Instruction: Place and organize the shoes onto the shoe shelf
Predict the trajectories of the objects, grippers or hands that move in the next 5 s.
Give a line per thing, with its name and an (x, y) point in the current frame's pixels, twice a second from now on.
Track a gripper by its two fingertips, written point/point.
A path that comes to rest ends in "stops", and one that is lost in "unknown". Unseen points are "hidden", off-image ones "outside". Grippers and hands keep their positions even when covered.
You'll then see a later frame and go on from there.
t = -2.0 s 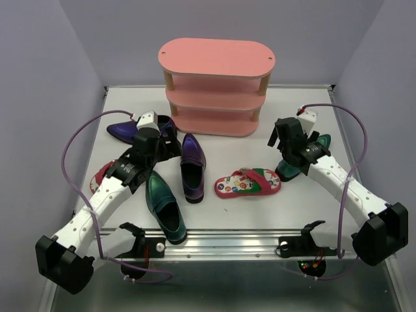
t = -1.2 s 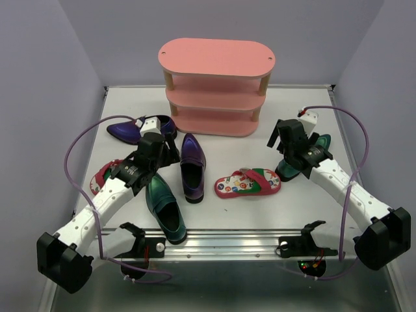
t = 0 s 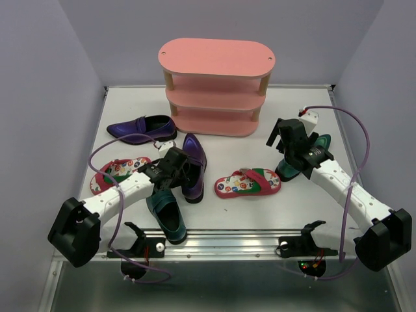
purple loafer: (194, 168) (201, 153) (211, 146) (225, 136) (231, 129) (233, 124) stops
robot's left gripper: (183, 180)/(183, 180) (184, 169)/(184, 169) (199, 156)/(199, 156) (213, 144)/(213, 144) (220, 133)/(220, 133) (222, 129)/(222, 129) (224, 126)/(224, 126) (222, 125)/(232, 123) (212, 132)/(224, 130) (217, 136)/(227, 134) (227, 137)/(229, 136)

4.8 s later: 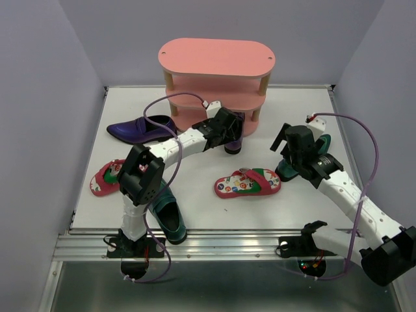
robot's left gripper: (222, 139)/(231, 137) (225, 136)/(225, 136) (225, 132)/(225, 132) (224, 131)/(224, 131) (224, 130)/(224, 130) (224, 129)/(224, 129) (223, 122)/(223, 122) (227, 120)/(228, 119) (228, 124)/(237, 119) (215, 140)/(225, 136) (155, 133)/(163, 126)

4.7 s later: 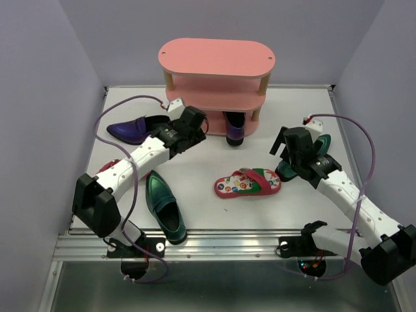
purple loafer: (142, 129) (142, 129) (142, 129) (142, 129) (142, 129) (144, 128) (152, 123) (144, 127) (167, 143) (189, 150) (207, 134)
robot's left gripper: (192, 140)/(201, 135) (150, 130)/(158, 121) (155, 135)/(163, 124) (156, 139)/(163, 127) (155, 140)/(162, 127) (153, 136)/(160, 123) (160, 133)/(160, 133) (150, 138)/(150, 138) (161, 152)/(161, 152) (180, 160)/(180, 160) (197, 140)/(197, 140)

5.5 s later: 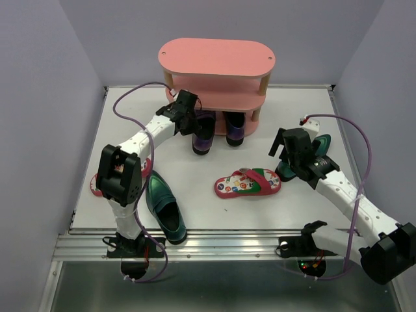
green loafer: (165, 207) (165, 207) (165, 207) (165, 207) (165, 207) (165, 207) (165, 207) (165, 207) (165, 207) (165, 207) (175, 188)
robot's left gripper: (196, 130)/(196, 130) (194, 124)/(194, 124) (195, 124)/(198, 123) (191, 127)/(200, 124) (180, 126)/(193, 121) (165, 154)/(179, 148) (170, 192)/(185, 187) (180, 217)/(194, 212) (174, 219)/(187, 214) (182, 218)/(183, 218) (197, 190)/(197, 190)
robot's right gripper: (275, 147)/(298, 154) (274, 148)/(297, 155) (274, 148)/(297, 155) (274, 148)/(296, 155) (272, 150)/(295, 156) (272, 149)/(295, 156) (269, 151)/(292, 157) (266, 151)/(288, 157) (266, 151)/(288, 157) (264, 149)/(286, 156) (265, 147)/(287, 154)

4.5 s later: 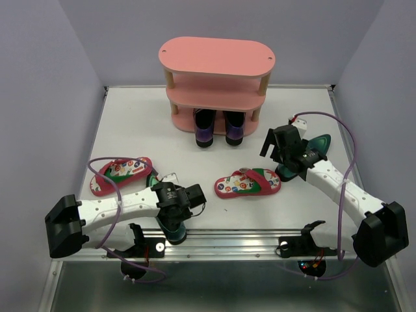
green loafer: (165, 207) (175, 188) (185, 170) (186, 167) (187, 167) (187, 167) (187, 167) (188, 167) (176, 165) (188, 129) (198, 116)
robot's left gripper: (181, 219)/(183, 218) (197, 192)/(197, 192) (192, 179)/(198, 178) (184, 179)/(197, 177) (181, 181)/(195, 173) (177, 181)/(186, 174) (170, 182)/(182, 173) (180, 188)/(183, 186) (167, 186)/(167, 186) (169, 155)/(169, 155) (178, 131)/(178, 131)

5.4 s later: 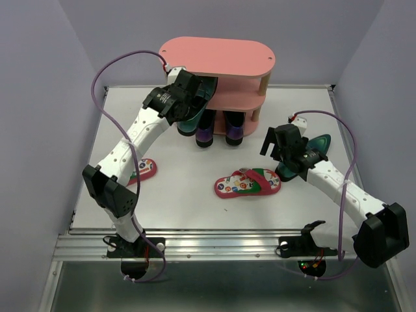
green loafer: (198, 103) (196, 92) (201, 86) (201, 85) (197, 85) stops
green loafer: (303, 157) (303, 157) (303, 157) (303, 157) (303, 157) (303, 157) (303, 157) (298, 153) (291, 147) (285, 139) (279, 132)
robot's left gripper: (179, 115)/(179, 115) (179, 102)/(179, 102) (184, 95)/(184, 95) (184, 94)/(184, 94) (178, 90)/(189, 86) (173, 93)/(188, 88) (167, 102)/(183, 97) (163, 104)/(179, 98) (160, 101)/(175, 96) (146, 92)/(162, 85) (146, 92)/(162, 86)
robot's right gripper: (265, 148)/(287, 154) (266, 148)/(288, 154) (266, 148)/(288, 154) (269, 148)/(291, 155) (270, 149)/(292, 156) (283, 141)/(306, 151) (298, 153)/(315, 169) (296, 167)/(300, 171) (306, 154)/(307, 154) (300, 146)/(300, 146) (295, 143)/(295, 143)

